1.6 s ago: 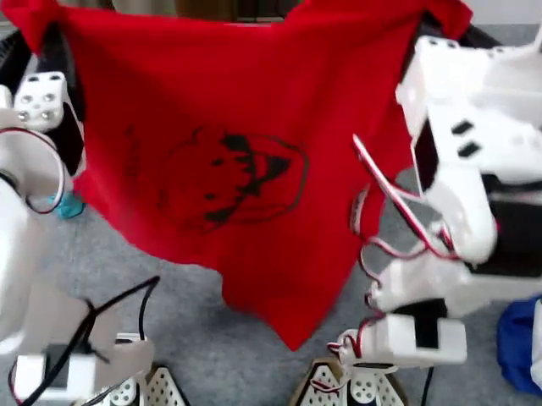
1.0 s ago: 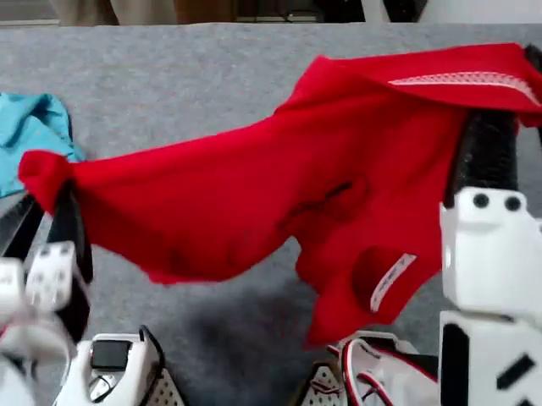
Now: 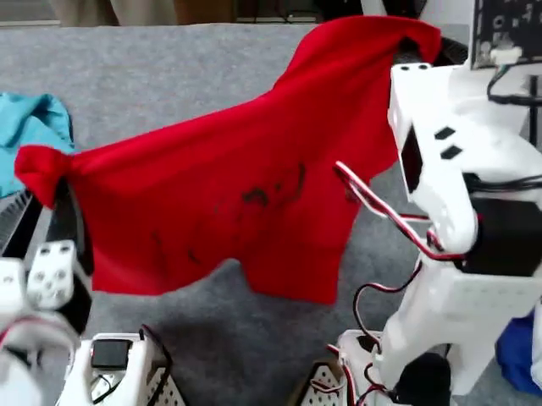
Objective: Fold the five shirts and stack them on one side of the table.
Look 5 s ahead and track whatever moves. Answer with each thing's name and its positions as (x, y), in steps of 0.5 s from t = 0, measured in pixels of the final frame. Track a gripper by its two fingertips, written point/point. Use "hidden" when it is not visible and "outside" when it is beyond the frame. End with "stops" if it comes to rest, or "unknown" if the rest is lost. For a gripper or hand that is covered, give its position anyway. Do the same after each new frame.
red T-shirt: (258, 182) (253, 179) (247, 175) (243, 171) (241, 164) (239, 159) (240, 185) (240, 196) (240, 207) (241, 212) (243, 218)
left gripper: (62, 176)/(44, 181) (82, 149)/(67, 153) (103, 123)/(90, 125) (119, 98)/(108, 99) (125, 81)/(115, 82) (125, 74)/(115, 76) (127, 124)/(117, 125) (119, 145)/(109, 147) (115, 168)/(104, 169) (120, 186)/(110, 187) (125, 205)/(115, 205)
right gripper: (406, 41)/(429, 42) (378, 47)/(397, 48) (349, 54)/(365, 53) (328, 52)/(341, 51) (320, 42)/(332, 41) (315, 39)/(327, 38) (315, 90)/(326, 89) (313, 119)/(324, 118) (312, 149)/(323, 147) (323, 182)/(334, 179) (334, 215)/(345, 212)

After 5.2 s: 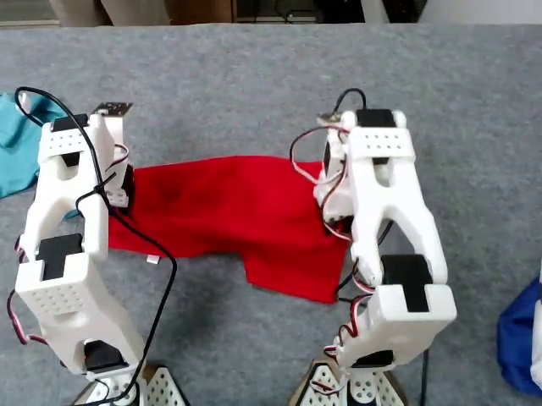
red T-shirt: (243, 220) (242, 216) (241, 213) (241, 209) (242, 207) (243, 206) (243, 206) (241, 202) stops
left gripper: (127, 212)/(117, 212) (129, 195)/(119, 196) (132, 178)/(122, 179) (134, 166)/(123, 167) (133, 170)/(122, 171) (133, 172)/(123, 173) (135, 172)/(125, 173) (120, 172)/(110, 173) (111, 174)/(101, 176) (117, 175)/(107, 177) (132, 173)/(122, 174)
right gripper: (339, 228)/(349, 225) (336, 207)/(346, 204) (333, 186)/(343, 183) (328, 166)/(339, 163) (318, 148)/(329, 145) (327, 146)/(338, 142) (349, 153)/(360, 148) (399, 124)/(426, 125) (385, 119)/(419, 121) (310, 131)/(342, 126) (255, 150)/(283, 137)

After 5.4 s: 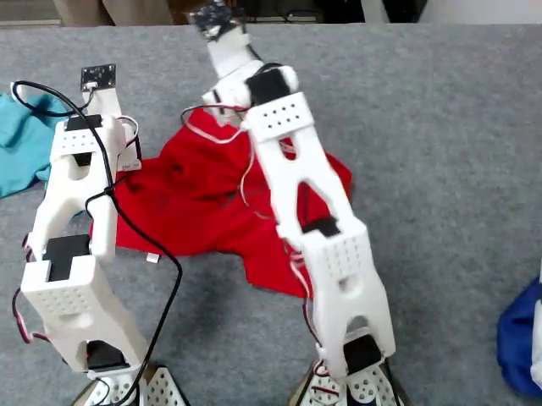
left gripper: (133, 173)/(123, 174) (133, 175)/(123, 176) (125, 179)/(115, 180) (125, 179)/(115, 180) (125, 180)/(115, 181) stops
right gripper: (234, 134)/(257, 124) (245, 146)/(267, 138) (230, 159)/(241, 155) (247, 157)/(258, 153) (264, 155)/(275, 152) (284, 154)/(296, 150) (285, 147)/(304, 139) (246, 154)/(264, 142) (247, 154)/(257, 147) (263, 135)/(273, 129) (268, 127)/(278, 122)

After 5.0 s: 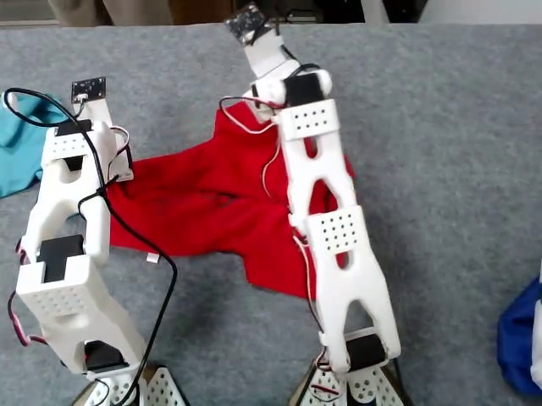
red T-shirt: (242, 204) (246, 200) (249, 212) (245, 218) (242, 221) stops
left gripper: (125, 184)/(115, 185) (152, 174)/(142, 173) (159, 188)/(149, 185) (135, 186)/(125, 185) (120, 187)/(110, 187) (120, 192)/(110, 192) stops
right gripper: (268, 127)/(278, 122) (315, 116)/(326, 113) (366, 175)/(377, 172) (353, 233)/(364, 228) (331, 269)/(344, 261) (295, 271)/(313, 258) (296, 265)/(315, 254) (296, 260)/(317, 250) (291, 263)/(307, 255) (285, 266)/(296, 261) (288, 260)/(299, 255)

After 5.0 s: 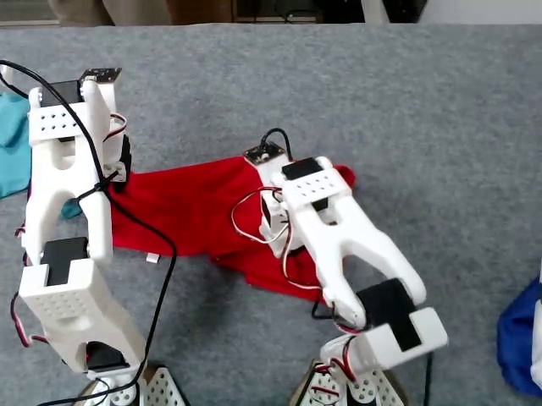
right gripper: (288, 260)/(299, 255) (330, 223)/(341, 218) (344, 165)/(357, 158) (310, 187)/(326, 178) (280, 199)/(297, 190) (263, 194)/(280, 186) (276, 177)/(290, 170) (274, 178)/(287, 173) (262, 193)/(274, 188) (270, 187)/(282, 183) (283, 177)/(295, 172)

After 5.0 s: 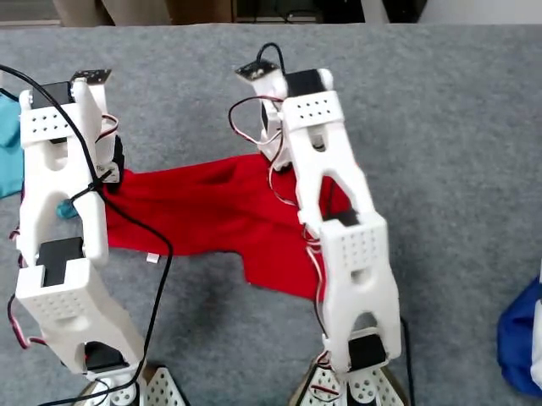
red T-shirt: (241, 218) (241, 218) (241, 219) (241, 219) (241, 220) (241, 220) (240, 221) (240, 224) (239, 229) stops
right gripper: (283, 177)/(295, 172) (294, 217)/(306, 212) (297, 265)/(309, 259) (292, 248)/(308, 240) (281, 249)/(296, 242) (270, 251)/(284, 243) (265, 253)/(278, 247) (266, 265)/(278, 258) (261, 287)/(275, 277) (278, 259)/(294, 248) (293, 218)/(309, 210)

